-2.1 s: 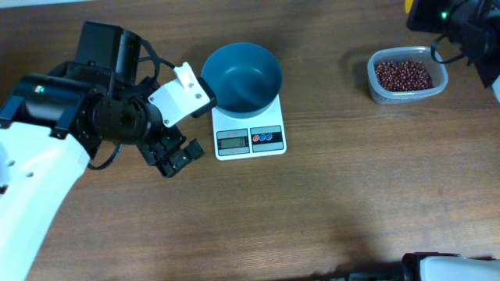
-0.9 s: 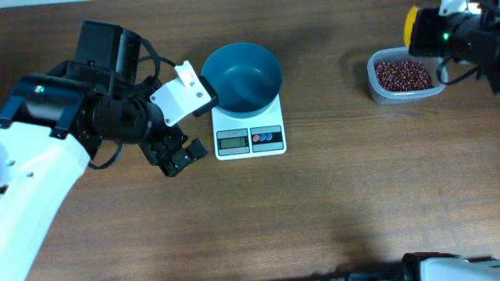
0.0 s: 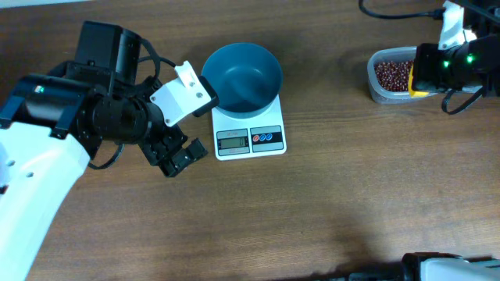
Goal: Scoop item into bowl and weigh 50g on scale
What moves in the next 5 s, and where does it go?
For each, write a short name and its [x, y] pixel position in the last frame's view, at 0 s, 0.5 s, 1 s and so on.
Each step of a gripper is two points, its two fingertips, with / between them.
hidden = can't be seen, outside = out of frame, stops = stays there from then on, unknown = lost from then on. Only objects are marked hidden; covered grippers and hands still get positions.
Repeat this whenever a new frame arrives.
robot's right gripper: [425, 76]/[425, 76] [424, 66]/[424, 66] [420, 63]/[421, 63] [420, 69]/[421, 69] [426, 66]/[426, 66] [421, 69]/[421, 69] [407, 73]/[407, 73] [410, 75]/[410, 75] [408, 79]/[408, 79] [415, 85]/[415, 85] [419, 81]/[420, 81]

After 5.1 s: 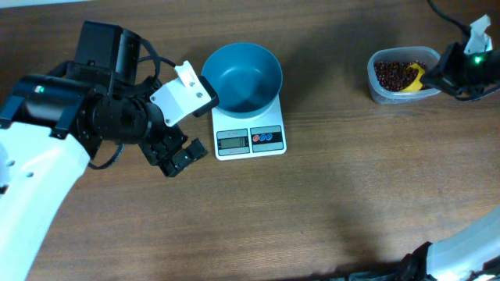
yellow scoop: [416, 77] [423, 76] [432, 73] [423, 70] [384, 57] [339, 44] [273, 35] [254, 46] [254, 52] stops
robot's right gripper: [423, 79]/[423, 79] [428, 78]/[428, 78] [444, 76]/[444, 76] [436, 74]/[436, 74] [430, 59]/[430, 59] [348, 50]/[348, 51] [293, 39]/[293, 39] [273, 50]/[273, 50] [275, 57]/[275, 57] stops

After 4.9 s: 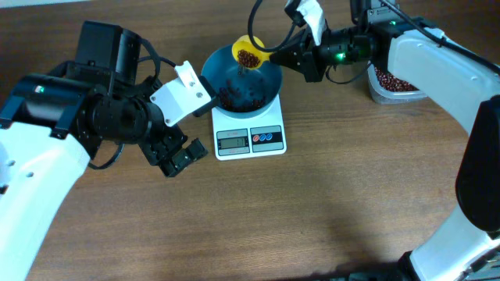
yellow scoop: [253, 52] [254, 55] [255, 52] [253, 44] [261, 50] [318, 55] [375, 61] [408, 69] [405, 78] [427, 69] [420, 48]
robot's right gripper: [271, 57]/[272, 57] [271, 60]/[271, 60] [270, 56]/[270, 56] [271, 48]/[271, 47] [269, 51]/[269, 51] [277, 42]/[277, 41] [392, 21]/[392, 21] [424, 75]/[424, 74] [404, 81]/[404, 81] [439, 72]/[439, 72] [434, 56]/[434, 56]

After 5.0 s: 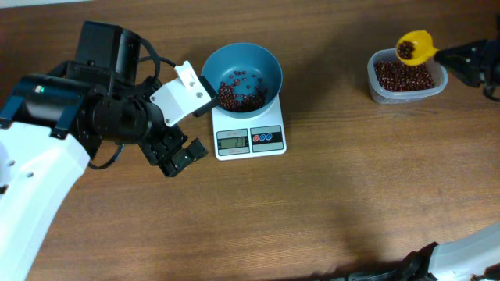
yellow scoop: [420, 48] [306, 50] [252, 58] [259, 43] [262, 38] [256, 45] [257, 45] [308, 18] [396, 47] [407, 75] [416, 66]
robot's right gripper: [434, 56]/[434, 56] [324, 53]/[324, 53] [270, 59]/[270, 58] [275, 47]/[275, 47] [277, 44]/[277, 44] [271, 50]/[271, 50] [269, 51]/[269, 51] [276, 39]/[276, 39] [434, 52]/[435, 52] [394, 77]/[394, 77] [428, 72]/[428, 72]

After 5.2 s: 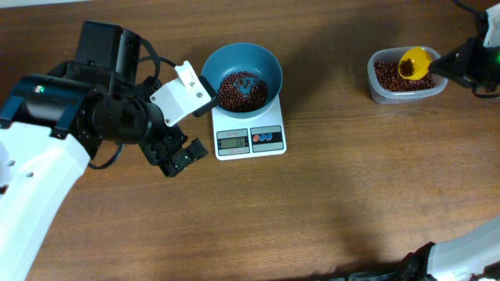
yellow scoop: [420, 63] [359, 49] [275, 48] [254, 48] [255, 46] [261, 41] [286, 12] [362, 52] [413, 75] [403, 57] [296, 44]
robot's right gripper: [430, 67]/[430, 67] [399, 48]/[399, 48] [284, 54]/[284, 54] [267, 50]/[267, 50] [269, 51]/[269, 51] [270, 53]/[270, 53] [299, 20]/[299, 20] [425, 66]/[425, 66] [411, 76]/[411, 76] [432, 63]/[432, 63] [301, 47]/[301, 47]

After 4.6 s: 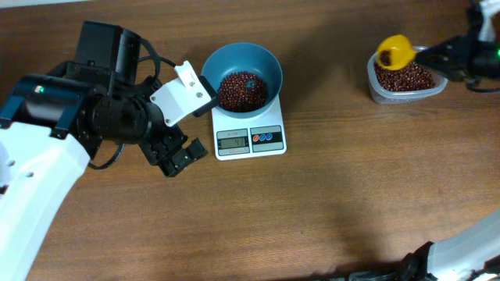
yellow scoop: [400, 53] [270, 42] [263, 43] [257, 45] [261, 42] [287, 24] [313, 5] [340, 29] [367, 52] [390, 70] [397, 66]
robot's right gripper: [414, 58]/[414, 58] [288, 45]/[288, 45] [268, 48]/[268, 48] [268, 48]/[268, 48] [267, 49]/[267, 49] [266, 50]/[266, 49] [332, 10]/[332, 10] [420, 54]/[420, 54] [403, 72]/[403, 72] [398, 70]/[398, 70] [421, 61]/[421, 61]

